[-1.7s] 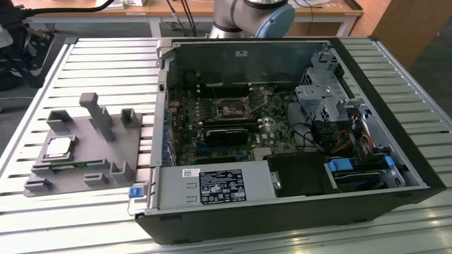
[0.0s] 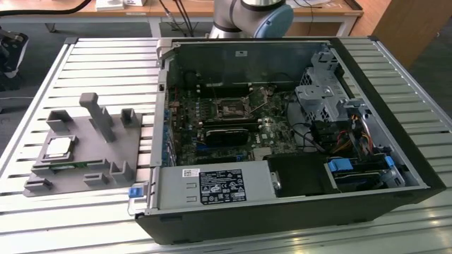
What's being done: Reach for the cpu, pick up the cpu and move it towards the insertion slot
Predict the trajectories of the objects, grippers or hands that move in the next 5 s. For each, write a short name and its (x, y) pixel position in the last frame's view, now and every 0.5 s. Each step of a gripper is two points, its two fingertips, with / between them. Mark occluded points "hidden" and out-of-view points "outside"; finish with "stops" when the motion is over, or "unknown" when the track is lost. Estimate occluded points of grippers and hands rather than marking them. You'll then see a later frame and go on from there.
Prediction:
gripper: (19, 84)/(18, 84) (17, 84)/(16, 84) (25, 86)/(10, 86) (32, 89)/(7, 90) (38, 91)/(2, 93) (41, 95)/(4, 97) (43, 98)/(6, 100) (44, 103)/(7, 105) (45, 107)/(9, 108) (47, 110)/(11, 112) (49, 113)/(14, 115)

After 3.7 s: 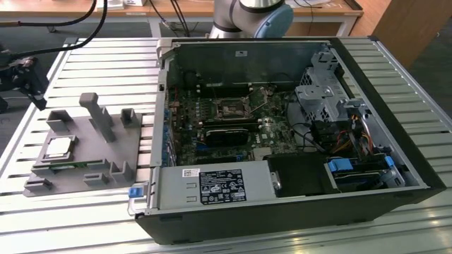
gripper: (44, 104)/(8, 106) (46, 108)/(10, 110) (48, 111)/(12, 113) (50, 114)/(15, 116) (54, 115)/(13, 117) (56, 117)/(16, 120) (59, 120)/(19, 123) (61, 123)/(22, 126) (63, 125)/(24, 129) (65, 128)/(27, 132) (67, 131)/(30, 134)

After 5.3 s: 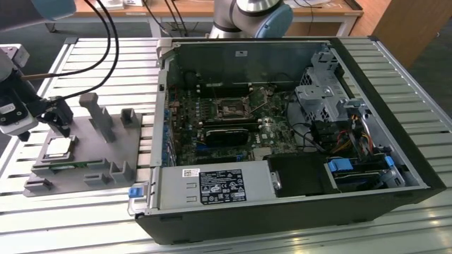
gripper: (68, 132)/(31, 136) (70, 135)/(34, 138) (72, 137)/(36, 141) (74, 139)/(38, 143) (75, 141)/(40, 145) (76, 142)/(41, 146) (77, 143)/(42, 147) (78, 144)/(43, 147) (77, 144)/(46, 148) stops

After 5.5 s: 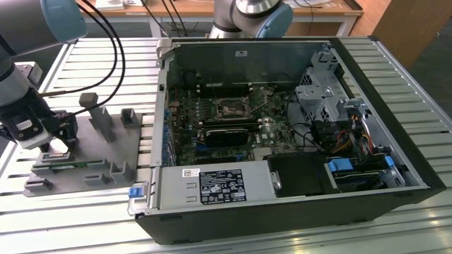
silver square CPU: (58, 146) (58, 146) (57, 144) (54, 142) (54, 141) (53, 141) (52, 140) (50, 138) stops
gripper: (73, 145)/(50, 147) (73, 145)/(51, 147) (71, 143)/(50, 146) (69, 141)/(47, 143) (69, 141)/(47, 143) (68, 140)/(46, 142) (67, 139)/(45, 141) (66, 137)/(44, 140) stops

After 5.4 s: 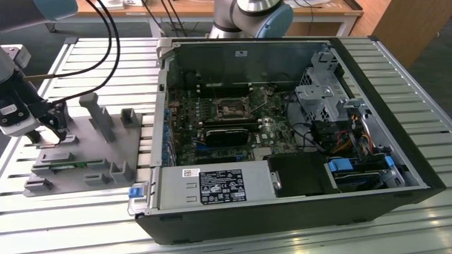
silver square CPU: (47, 136) (46, 135) (45, 133) (44, 132) (42, 131) (41, 129) (39, 128) (38, 126) (37, 126) stops
gripper: (64, 135)/(41, 138) (64, 134)/(41, 137) (63, 133)/(39, 135) (61, 132)/(38, 134) (60, 130)/(36, 132) (58, 128)/(35, 131) (57, 127)/(33, 129) (56, 125)/(32, 128) (55, 124)/(31, 127) (54, 123)/(29, 125) (53, 122)/(28, 124)

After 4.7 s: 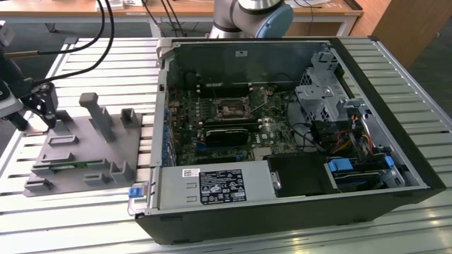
silver square CPU: (36, 124) (35, 123) (34, 122) (33, 120) (32, 119) (30, 118) (28, 116) (26, 114) (24, 111) (21, 109) (19, 107)
gripper: (54, 123)/(29, 125) (52, 121)/(27, 123) (51, 120)/(26, 122) (50, 119)/(25, 121) (49, 117)/(24, 120) (48, 116)/(22, 118) (47, 115)/(21, 117) (45, 113)/(19, 115) (44, 111)/(18, 114) (42, 109)/(15, 111) (38, 105)/(11, 107)

